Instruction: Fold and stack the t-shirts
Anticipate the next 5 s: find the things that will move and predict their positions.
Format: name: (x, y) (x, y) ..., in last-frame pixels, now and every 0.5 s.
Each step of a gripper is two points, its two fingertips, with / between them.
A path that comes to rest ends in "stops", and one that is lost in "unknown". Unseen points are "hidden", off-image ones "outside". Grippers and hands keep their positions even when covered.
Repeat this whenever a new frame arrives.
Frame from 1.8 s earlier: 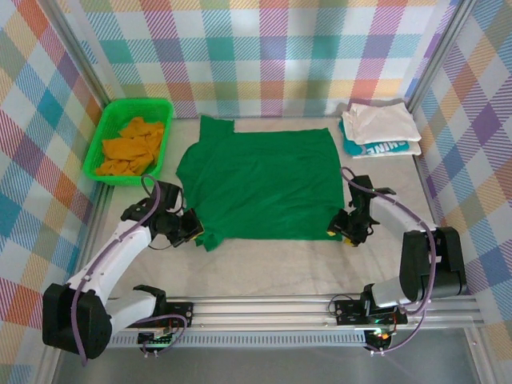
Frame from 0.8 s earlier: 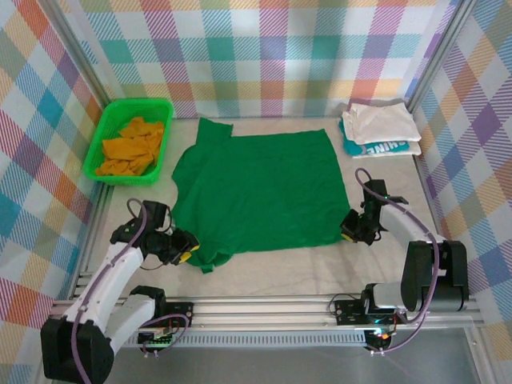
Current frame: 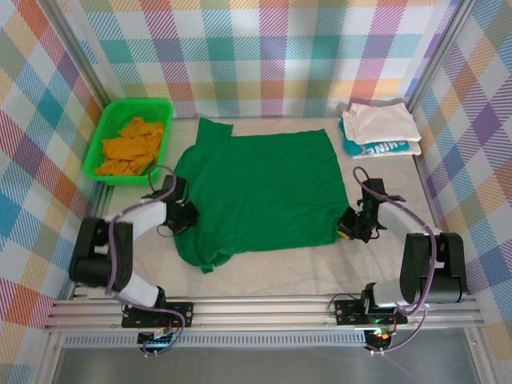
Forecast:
green t-shirt: (257, 193) (261, 178) (261, 175) (259, 175) (259, 175) (259, 175) (259, 177) (257, 181) (257, 188) stops
robot's left gripper: (192, 223)/(194, 222) (198, 180)/(199, 179) (189, 204)/(198, 201) (197, 239)/(209, 235) (202, 229)/(212, 226) (201, 226)/(208, 224) (196, 216)/(196, 216) (185, 220)/(185, 220) (191, 250)/(191, 250) (183, 243)/(183, 243) (184, 245)/(184, 245)
robot's right gripper: (341, 232)/(341, 232) (341, 226)/(341, 227) (340, 225)/(340, 225) (338, 223)/(339, 223) (336, 221)/(337, 221) (334, 220)/(335, 220) (335, 220)/(335, 220) (341, 220)/(342, 221) (343, 235)/(344, 236) (347, 232)/(347, 232) (346, 237)/(347, 237)

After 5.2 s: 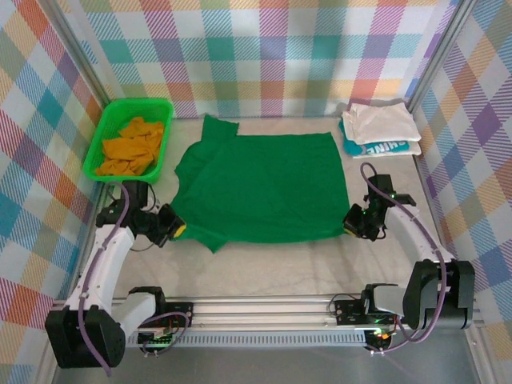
green t-shirt: (258, 187) (257, 176) stops
robot's left gripper: (183, 227)/(183, 227) (181, 189)/(181, 189) (182, 183)/(182, 183) (178, 166)/(185, 159) (200, 195)/(210, 189) (208, 209)/(219, 202) (213, 196)/(213, 195) (215, 175)/(215, 175) (215, 160)/(227, 159) (174, 209)/(186, 203) (178, 213)/(185, 209)
robot's right gripper: (348, 229)/(348, 229) (346, 209)/(347, 209) (345, 196)/(345, 197) (337, 171)/(343, 175) (328, 190)/(334, 194) (323, 186)/(328, 189) (322, 185)/(327, 188) (322, 185)/(327, 188) (321, 184)/(326, 188) (322, 192)/(324, 193) (323, 197)/(325, 198)

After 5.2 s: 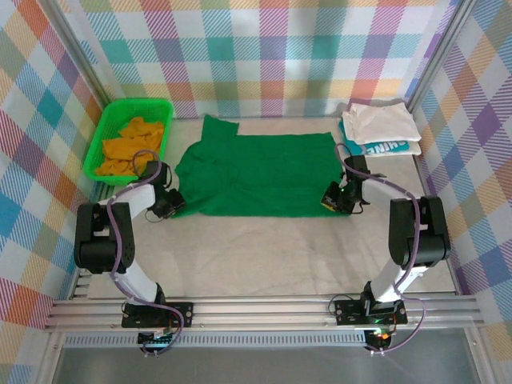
green t-shirt: (257, 174) (253, 177) (253, 177) (253, 178) (255, 187) (257, 202) stops
robot's left gripper: (174, 211)/(180, 207) (163, 213)/(170, 207) (175, 191)/(183, 186) (192, 195)/(198, 192) (193, 224)/(199, 220) (191, 178)/(203, 171) (200, 138)/(213, 134) (196, 146)/(210, 141) (196, 150)/(209, 144) (195, 145)/(210, 140) (191, 141)/(207, 135)
robot's right gripper: (324, 203)/(327, 204) (328, 210)/(331, 212) (317, 190)/(319, 192) (310, 199)/(310, 199) (315, 220)/(316, 221) (317, 193)/(321, 195) (315, 147)/(321, 151) (316, 158)/(322, 161) (316, 159)/(324, 164) (315, 156)/(324, 161) (313, 155)/(322, 160)

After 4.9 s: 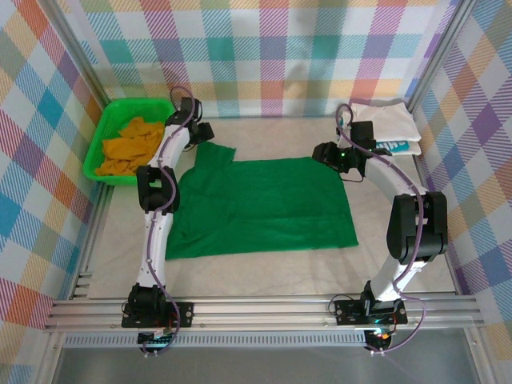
green t-shirt: (258, 206) (258, 206) (258, 206) (258, 204) (258, 202) (258, 202) (261, 198) (262, 193) (263, 195) (265, 198) (265, 202)
robot's left gripper: (191, 141)/(207, 135) (195, 142)/(209, 137) (207, 139)/(209, 138) (212, 132)/(212, 132) (214, 117)/(214, 117) (212, 120)/(212, 120) (195, 124)/(195, 124) (205, 114)/(205, 114) (199, 131)/(199, 131) (190, 150)/(191, 150) (186, 165)/(186, 165)
robot's right gripper: (313, 155)/(323, 160) (312, 154)/(321, 159) (314, 154)/(323, 160) (324, 149)/(335, 154) (323, 153)/(333, 157) (328, 155)/(329, 155) (336, 143)/(337, 144) (333, 139)/(333, 139) (336, 137)/(337, 138) (338, 152)/(338, 152) (344, 159)/(345, 160)

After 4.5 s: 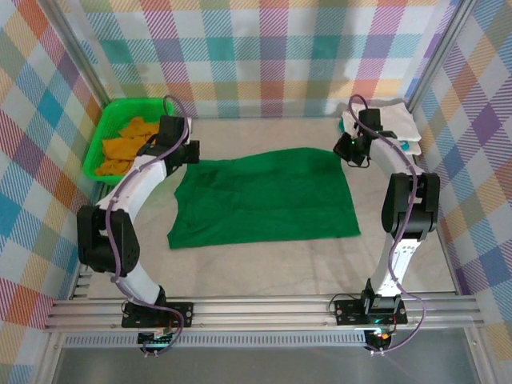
green t-shirt: (265, 198) (265, 202) (265, 206) (265, 209) (265, 209) (264, 212) stops
robot's left gripper: (190, 150)/(190, 150) (186, 165)/(186, 165) (186, 187)/(186, 187) (176, 205)/(191, 204) (197, 183)/(212, 183) (211, 203)/(220, 204) (203, 193)/(212, 194) (210, 194)/(215, 195) (212, 184)/(213, 184) (212, 193)/(222, 194) (218, 192)/(218, 192)
robot's right gripper: (338, 152)/(338, 152) (345, 160)/(345, 160) (347, 181)/(347, 181) (346, 195)/(352, 201) (325, 168)/(330, 171) (324, 192)/(328, 195) (327, 196)/(333, 199) (324, 183)/(329, 186) stops

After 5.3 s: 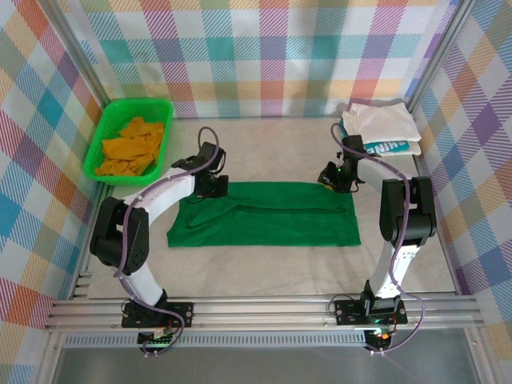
robot's left gripper: (219, 192)/(219, 192) (214, 190)/(228, 190) (218, 189)/(218, 189) (210, 191)/(224, 192) (221, 196)/(221, 196) (218, 194)/(218, 194) (213, 195)/(224, 195) (197, 208)/(211, 206) (208, 218)/(209, 218) (214, 223)/(214, 223) (213, 201)/(222, 201)

